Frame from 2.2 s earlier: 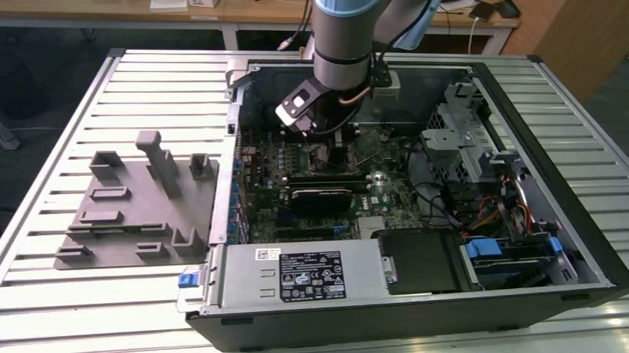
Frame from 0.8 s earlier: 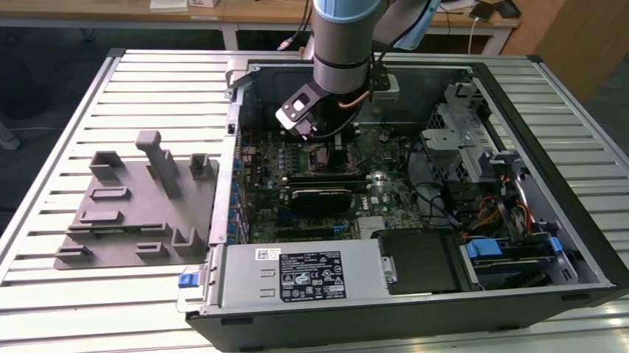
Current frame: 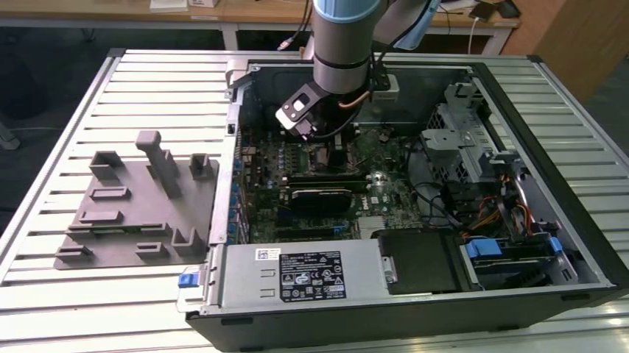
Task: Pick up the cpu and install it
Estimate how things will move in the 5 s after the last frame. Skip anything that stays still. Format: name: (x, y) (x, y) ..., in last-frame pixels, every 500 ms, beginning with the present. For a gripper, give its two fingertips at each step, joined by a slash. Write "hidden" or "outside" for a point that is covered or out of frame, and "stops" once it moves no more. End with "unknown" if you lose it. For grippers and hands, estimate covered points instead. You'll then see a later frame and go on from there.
gripper: (331, 171)/(329, 153) (331, 172)/(329, 151) (331, 172)/(329, 151) (332, 169)/(330, 148) (332, 168)/(330, 147) (332, 168)/(330, 148) (331, 164)/(330, 153) stops

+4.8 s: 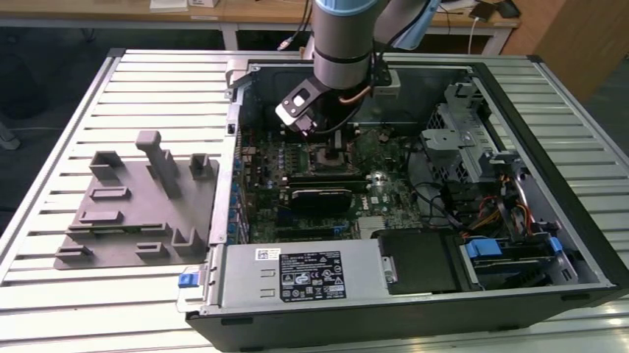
gripper: (330, 160)/(330, 160) (330, 161)/(330, 160) (330, 161)/(330, 161) (330, 161)/(330, 161) (331, 159)/(331, 159) (331, 156)/(331, 155) (332, 150)/(332, 150) stops

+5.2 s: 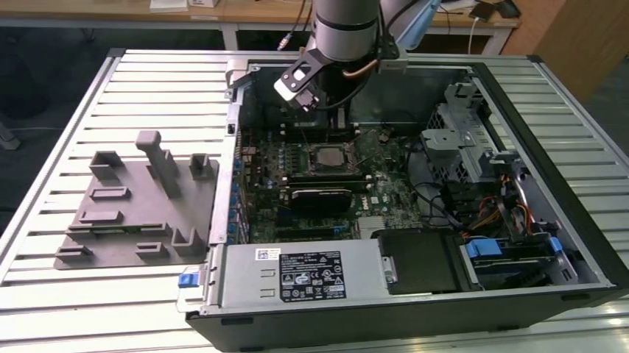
gripper: (333, 145)/(333, 145) (333, 142)/(333, 141) (333, 141)/(333, 141) (336, 141)/(336, 141) (342, 141)/(341, 141) (347, 141)/(347, 141) (354, 141)/(354, 141) (360, 141)/(360, 141) (365, 141)/(365, 140) stops

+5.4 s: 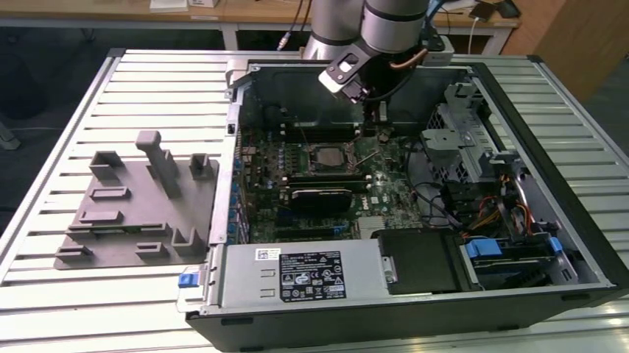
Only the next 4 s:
gripper: (366, 139)/(366, 139) (371, 139)/(371, 139) (378, 139)/(378, 139) (385, 139)/(385, 139) (387, 139)/(387, 139) (387, 142)/(387, 141) (386, 145)/(386, 145) stops

